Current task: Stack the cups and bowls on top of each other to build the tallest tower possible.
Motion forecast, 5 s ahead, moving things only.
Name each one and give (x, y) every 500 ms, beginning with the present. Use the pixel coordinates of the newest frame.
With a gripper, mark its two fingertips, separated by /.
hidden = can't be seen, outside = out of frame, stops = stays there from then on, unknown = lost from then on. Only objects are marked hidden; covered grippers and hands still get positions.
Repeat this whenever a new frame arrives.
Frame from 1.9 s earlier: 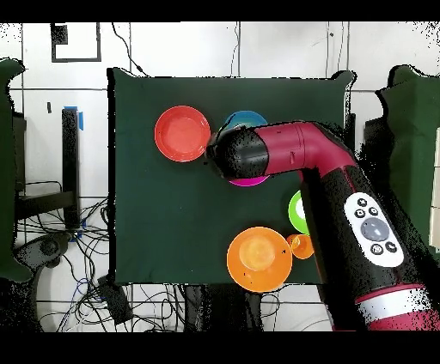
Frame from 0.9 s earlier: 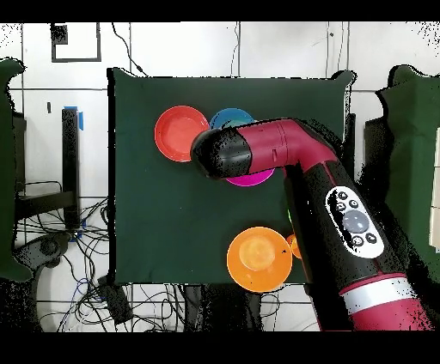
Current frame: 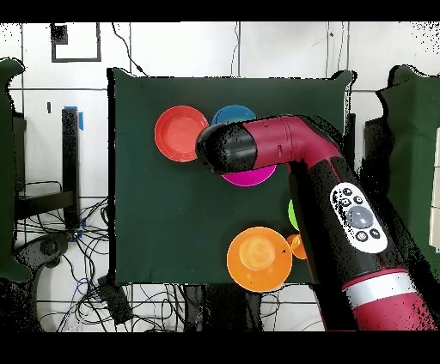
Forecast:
gripper: (220, 138)/(220, 138) (221, 133)/(221, 133) (221, 132)/(221, 132) (219, 134)/(219, 134) (219, 134)/(219, 134) (219, 134)/(219, 134) (222, 134)/(222, 134) (226, 131)/(226, 131) stops

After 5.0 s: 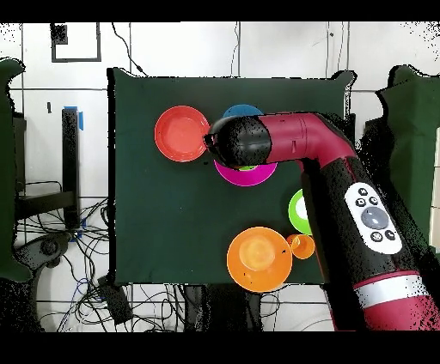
blue plastic bowl: (243, 128) (243, 128) (245, 129) (249, 131) (249, 133) (249, 134) (246, 134) (243, 133) (241, 132) (241, 132) (232, 127)
gripper: (227, 133)/(227, 133) (227, 133)/(227, 133) (229, 134)/(229, 134) (233, 135)/(233, 135) (233, 138)/(233, 138) (232, 139)/(232, 139) (230, 138)/(230, 138) (226, 138)/(226, 138) (225, 139)/(225, 139) (225, 139)/(225, 139) (219, 143)/(232, 135)

